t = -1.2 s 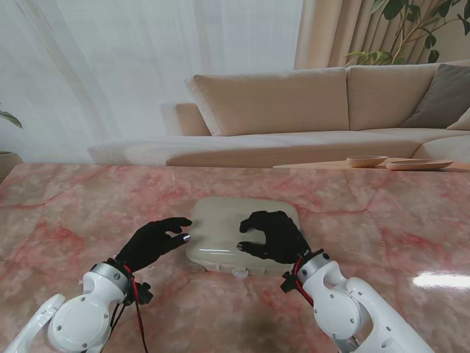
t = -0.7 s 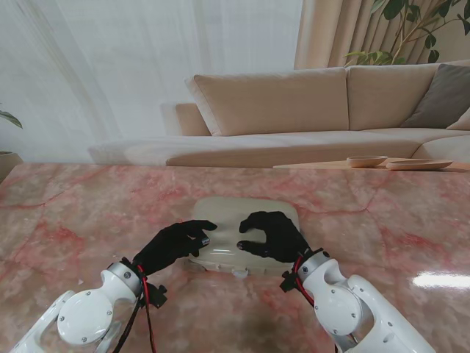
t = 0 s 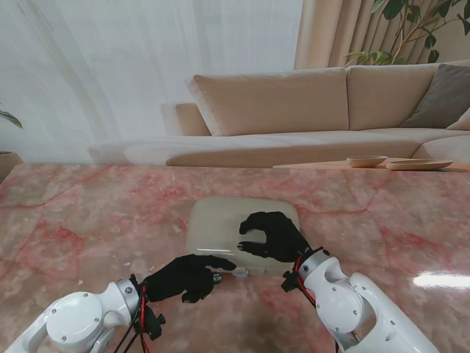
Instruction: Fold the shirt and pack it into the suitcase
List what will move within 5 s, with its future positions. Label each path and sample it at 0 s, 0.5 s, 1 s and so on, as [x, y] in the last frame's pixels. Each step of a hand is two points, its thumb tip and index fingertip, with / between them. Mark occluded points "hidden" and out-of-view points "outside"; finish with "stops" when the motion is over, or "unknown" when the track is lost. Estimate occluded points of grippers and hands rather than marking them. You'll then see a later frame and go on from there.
left robot hand: [220, 277]/[235, 266] [223, 299]/[236, 284] [224, 300]/[234, 287] [226, 297]/[234, 284] [226, 291]/[234, 277] [226, 290]/[236, 277] [226, 289]/[237, 277] [226, 290]/[237, 277] [227, 288]/[238, 276] stops

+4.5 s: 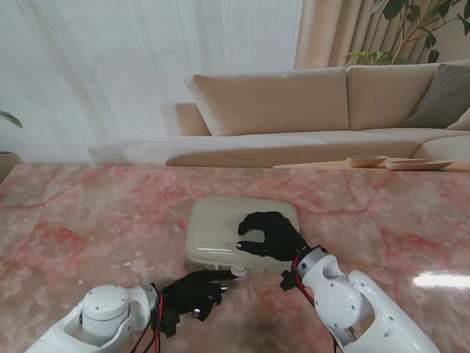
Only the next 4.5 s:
left robot hand: [227, 288]/[238, 275] [226, 288]/[241, 276] [227, 286]/[243, 274] [228, 283]/[244, 272] [222, 273]/[238, 257] [201, 246]/[213, 233] [178, 212]/[182, 198] [167, 196]/[163, 180] [168, 196]/[162, 180] [164, 197]/[159, 183]
right robot hand: [237, 245]/[239, 232] [237, 245]/[239, 232] [237, 245]/[239, 232] [237, 245]/[239, 232] [239, 242]/[243, 230] [255, 226]/[260, 214] [280, 211]/[287, 198] [297, 205]/[307, 194] [305, 206]/[314, 195] [306, 207]/[316, 196]

